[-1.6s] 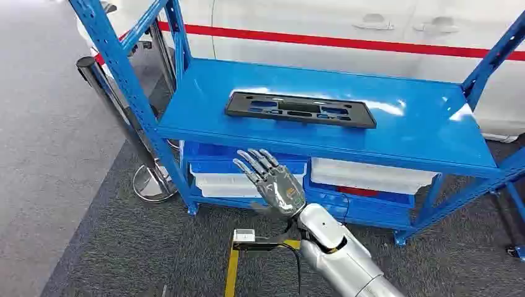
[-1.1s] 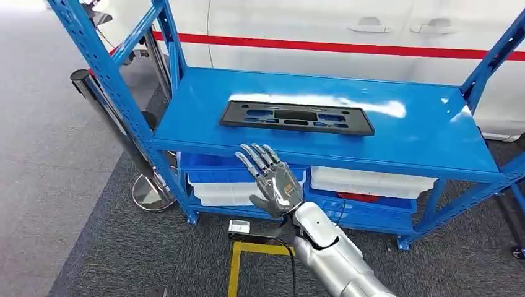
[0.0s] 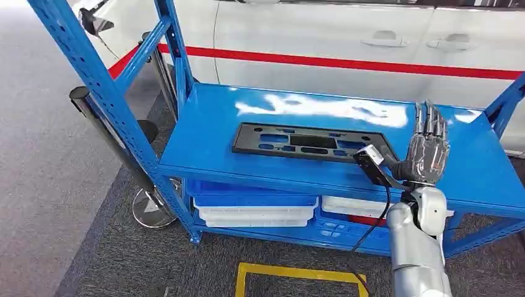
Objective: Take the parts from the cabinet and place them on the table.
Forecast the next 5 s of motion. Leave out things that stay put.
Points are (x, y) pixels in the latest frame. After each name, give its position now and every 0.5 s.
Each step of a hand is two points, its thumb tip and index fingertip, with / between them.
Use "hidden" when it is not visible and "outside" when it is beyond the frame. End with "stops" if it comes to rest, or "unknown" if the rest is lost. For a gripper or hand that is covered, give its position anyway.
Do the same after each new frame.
black license plate holder: (315, 144) (315, 148) (316, 153) (313, 157) (308, 157) (310, 160) (297, 158) (307, 160) (299, 159) (296, 132) (378, 114)
right robot hand: (382, 161)/(418, 103) (373, 167)/(405, 116) (364, 173)/(393, 129) (353, 191)/(374, 146) (340, 197)/(354, 152) (329, 203)/(335, 157) (317, 191)/(317, 146) (318, 182)/(314, 141) (318, 175)/(317, 151) (324, 160)/(323, 141) (401, 151)/(404, 133)

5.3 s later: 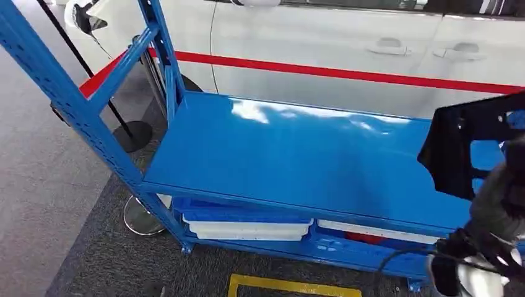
black license plate holder: (500, 146) (503, 203) (496, 245) (486, 260) (484, 267) (485, 269) (486, 269) (485, 269) (483, 266) (483, 261) (484, 250)
right robot hand: (504, 165)/(512, 146) outside outside outside outside outside outside outside outside outside (486, 267)/(451, 260)

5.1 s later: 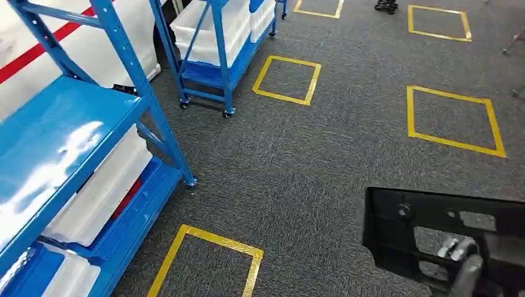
black license plate holder: (484, 246) (443, 187) (450, 189) (467, 216) (485, 243) (494, 256) (494, 254) (491, 249) (485, 200) (480, 152) (474, 103)
right robot hand: (476, 258)/(441, 253) (384, 199)/(363, 203) (391, 203)/(372, 208) (428, 229)/(407, 232) (464, 255)/(442, 255) (484, 268)/(461, 270) (477, 267)/(456, 266) (468, 259)/(450, 261) (459, 226)/(454, 231) (449, 193)/(458, 202) (439, 160)/(462, 172)

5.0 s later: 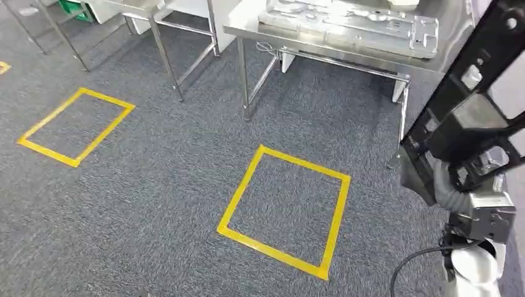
black license plate holder: (474, 103) (475, 104) (466, 93) (450, 61) (419, 49) (378, 59) (357, 62) (354, 67) (354, 73) (354, 79) (354, 88)
right robot hand: (439, 160)/(462, 172) (439, 163)/(462, 173) (431, 154)/(455, 162) (433, 117)/(456, 113) (424, 99)/(439, 89) (407, 90)/(409, 70) (396, 76)/(395, 55) (393, 78)/(393, 58) (391, 83)/(393, 65) (390, 90)/(392, 73) (387, 102)/(389, 86)

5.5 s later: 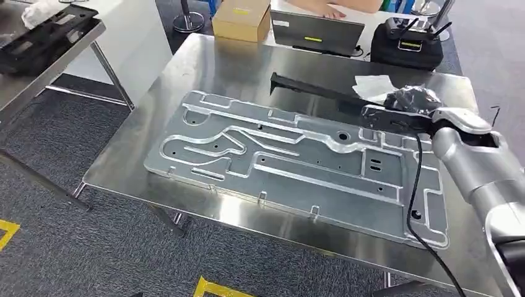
black license plate holder: (354, 97) (363, 88) (350, 88) (331, 90) (314, 104) (298, 128) (288, 137) (283, 137) (282, 139) (284, 137) (289, 131)
right robot hand: (384, 113)/(386, 98) (394, 103)/(397, 86) (383, 104)/(385, 87) (366, 109)/(367, 90) (348, 119)/(346, 99) (329, 132)/(323, 112) (313, 131)/(312, 100) (323, 111)/(335, 74) (430, 58)/(453, 51) (486, 85)/(512, 79) (467, 231)/(483, 186)

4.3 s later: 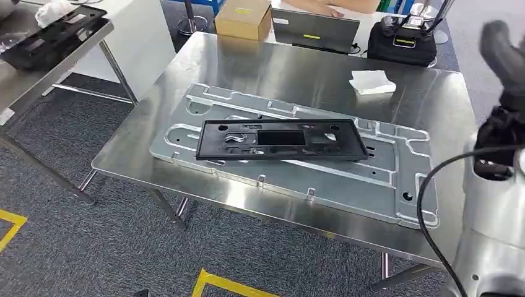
black license plate holder: (281, 139) (287, 133) (285, 125) (319, 109) (361, 98) (418, 105) (464, 111) (493, 122) (510, 133) hidden hidden
right robot hand: (494, 26)/(523, 37) (474, 172)/(495, 143) (466, 283)/(479, 222) outside outside outside outside outside outside outside outside

